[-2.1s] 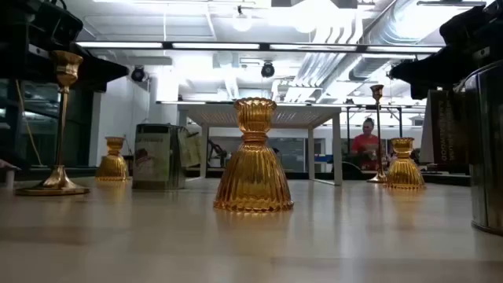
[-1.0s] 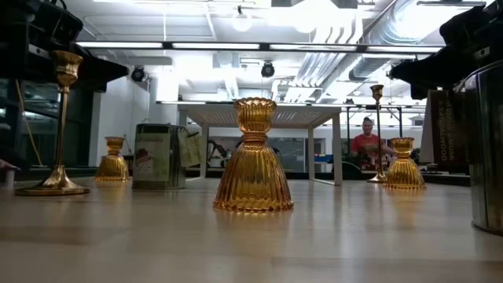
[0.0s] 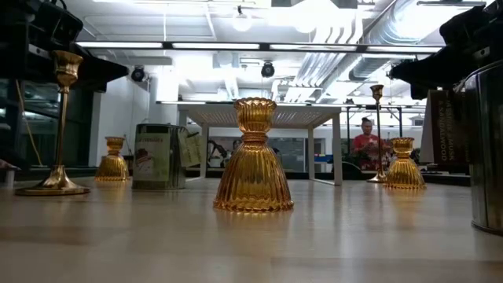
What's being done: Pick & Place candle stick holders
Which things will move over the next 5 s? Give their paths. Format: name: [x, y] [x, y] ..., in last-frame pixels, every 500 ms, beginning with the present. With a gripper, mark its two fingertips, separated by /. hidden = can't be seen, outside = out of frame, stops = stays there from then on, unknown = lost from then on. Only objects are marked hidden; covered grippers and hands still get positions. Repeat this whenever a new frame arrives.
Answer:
robot's right gripper: [393, 73]/[393, 73] [393, 73]/[393, 73] [393, 73]/[393, 73] [393, 73]/[393, 73] [393, 73]/[393, 73] [389, 77]/[389, 77] [385, 74]/[385, 74] [393, 98]/[394, 98] [386, 106]/[398, 107] [370, 109]/[384, 111] [367, 108]/[376, 108]

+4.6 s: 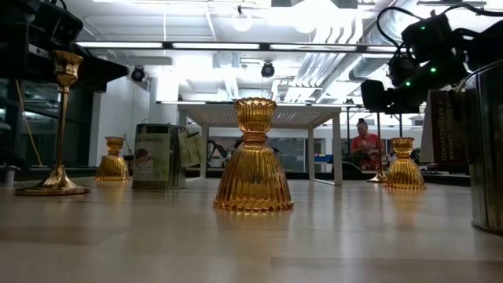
tall brass candlestick: [379, 135] [379, 135] [379, 135] [366, 109] [352, 83] [330, 67] [300, 68] [296, 72] stops
robot's right gripper: [369, 109]/[382, 110] [368, 108]/[375, 108] [372, 110]/[373, 110] [367, 99]/[368, 99] [357, 62]/[358, 62] [321, 39]/[322, 40] [295, 46]/[296, 46] [292, 54]/[292, 54] [295, 56]/[296, 57] stops

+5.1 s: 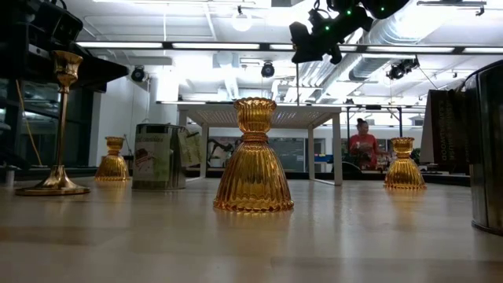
robot's right gripper: [295, 59]/[295, 59] [295, 60]/[295, 60] [294, 61]/[296, 62] [291, 59]/[300, 63] [292, 60]/[301, 64] [300, 61]/[309, 65] [311, 60]/[319, 64] [331, 57]/[338, 63] [368, 82]/[379, 88] [397, 104]/[408, 108] [393, 121]/[405, 125]

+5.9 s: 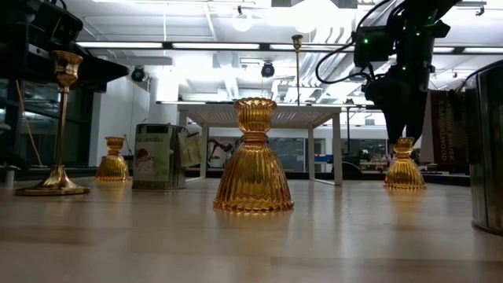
amber glass candle holder: [404, 164] [404, 164] [404, 164] [404, 164] [406, 161] [407, 158] [400, 121] [370, 84] [332, 80] [314, 88] [309, 92]
robot's right gripper: [393, 141]/[408, 144] [396, 142]/[409, 144] [393, 145]/[406, 147] [394, 146]/[407, 147] [396, 146]/[405, 147] [400, 140]/[409, 141] [402, 105]/[410, 108] [372, 58]/[379, 64] [333, 63]/[340, 68] [315, 72]/[323, 75] [309, 75]/[317, 78]

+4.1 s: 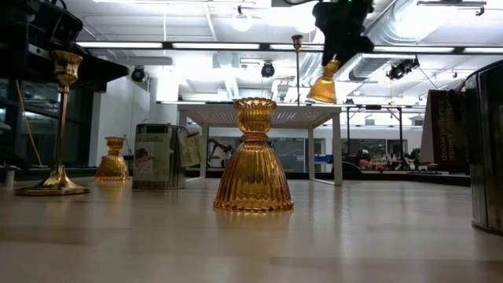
amber glass candle holder: [325, 83] [311, 90] [308, 93] [308, 94] [308, 94] [308, 94] [305, 94] [303, 95] stops
robot's right gripper: [327, 65]/[334, 70] [313, 73]/[321, 77] [309, 77]/[317, 81] [308, 80]/[316, 83] [308, 80]/[316, 83] [305, 80]/[313, 83] [302, 79]/[310, 82] [297, 83]/[306, 86] [295, 82]/[306, 86] [302, 69]/[313, 76] [343, 53]/[349, 62]

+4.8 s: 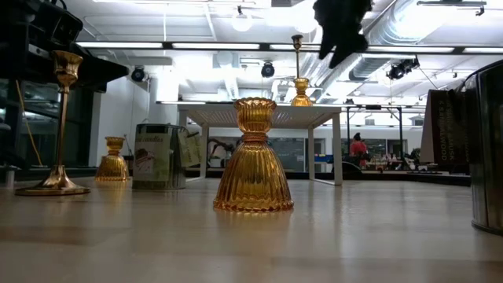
robot's right gripper: [323, 58]/[332, 67] [382, 52]/[383, 61] [452, 56]/[438, 70] outside outside outside outside outside outside outside outside

